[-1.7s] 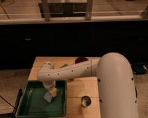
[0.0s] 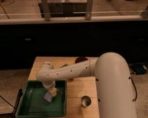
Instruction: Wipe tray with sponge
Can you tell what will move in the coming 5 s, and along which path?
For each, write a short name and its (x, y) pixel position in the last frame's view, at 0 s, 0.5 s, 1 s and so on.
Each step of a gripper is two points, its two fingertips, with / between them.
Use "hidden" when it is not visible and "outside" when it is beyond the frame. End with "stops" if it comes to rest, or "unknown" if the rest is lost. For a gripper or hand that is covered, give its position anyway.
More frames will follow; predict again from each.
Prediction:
blue sponge: (49, 97) (49, 97) (49, 97) (50, 97) (50, 97) (50, 97) (50, 96) (48, 95) (47, 100) (45, 104) (43, 103)
robot's right gripper: (51, 93)/(50, 92) (51, 93)/(50, 92) (51, 93)/(50, 92) (51, 93)/(50, 92) (51, 93)/(50, 92) (51, 93)/(50, 92) (51, 92)/(50, 92) (49, 91)/(48, 90) (43, 96)/(43, 95) (47, 100)/(46, 100) (50, 90)/(49, 90)

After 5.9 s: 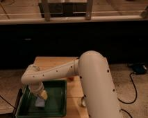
blue sponge: (40, 101) (42, 99) (44, 96) (46, 96) (50, 100) (55, 97) (51, 96) (47, 96) (45, 95) stops
robot's right gripper: (40, 99)/(39, 99) (50, 97)/(49, 97) (50, 90)/(49, 90) (40, 97)/(39, 97) (49, 98)/(48, 98) (54, 94)/(54, 94) (45, 93)/(44, 93) stops

